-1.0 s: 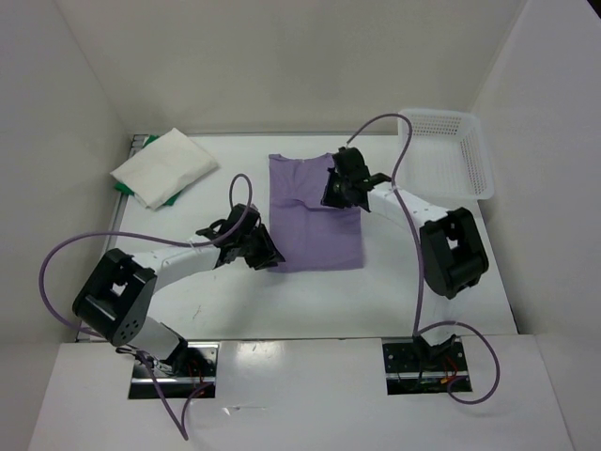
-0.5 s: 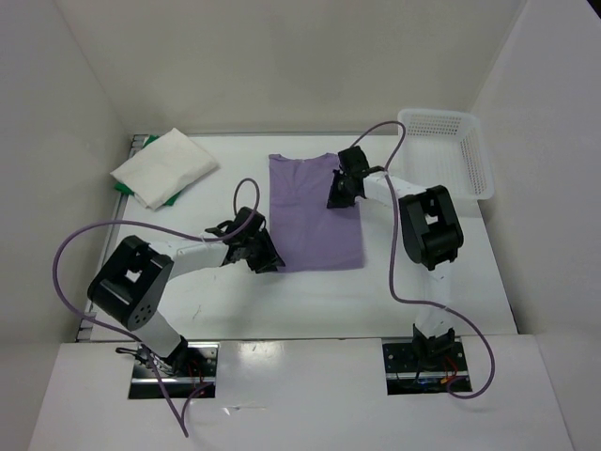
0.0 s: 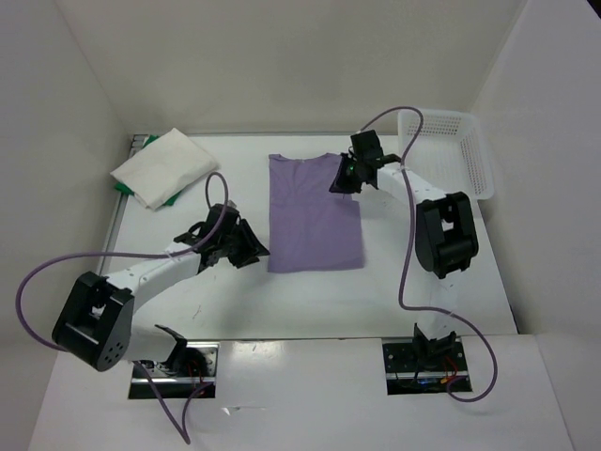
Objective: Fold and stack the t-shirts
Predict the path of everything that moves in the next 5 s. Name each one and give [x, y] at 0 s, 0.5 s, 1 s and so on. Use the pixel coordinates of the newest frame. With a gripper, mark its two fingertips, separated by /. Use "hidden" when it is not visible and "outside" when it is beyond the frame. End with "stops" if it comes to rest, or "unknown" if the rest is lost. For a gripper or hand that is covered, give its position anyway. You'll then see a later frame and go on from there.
purple t-shirt: [315, 214] [315, 214] [315, 214] [314, 215] [313, 217] [310, 228] [307, 224] [311, 207] [311, 203] [312, 205] [308, 210]
robot's left gripper: [260, 259]/[269, 253] [258, 274]/[269, 266] [264, 272]/[273, 267] [266, 271]/[273, 267] [269, 269]/[269, 269] [257, 279]/[257, 279] [252, 226]/[252, 226] [259, 183]/[259, 183] [253, 171]/[262, 164] [285, 229]/[294, 222] [261, 231]/[278, 218]
robot's right gripper: [330, 190]/[330, 190] [347, 241]/[347, 241] [358, 259]/[358, 259] [359, 254]/[368, 261] [357, 262]/[357, 262] [345, 282]/[345, 282] [358, 223]/[358, 223] [347, 178]/[347, 178] [346, 168]/[346, 169] [329, 216]/[329, 216] [325, 207]/[325, 207]

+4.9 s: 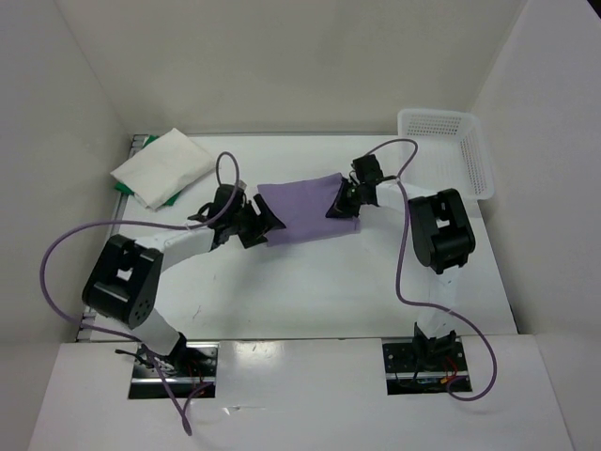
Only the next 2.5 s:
purple t-shirt: [308, 210] [310, 211] [312, 209] [321, 195] [187, 146] [165, 152]
robot's left gripper: [267, 238]/[284, 226] [258, 225]/[276, 213] [272, 216]/[281, 210] [298, 181]/[298, 181] [155, 144]/[165, 124] [153, 208]/[163, 183]
robot's right gripper: [327, 215]/[327, 215] [322, 187]/[322, 187] [321, 165]/[330, 170] [362, 174]/[370, 181] [367, 191]/[375, 199] [361, 203]/[368, 210]

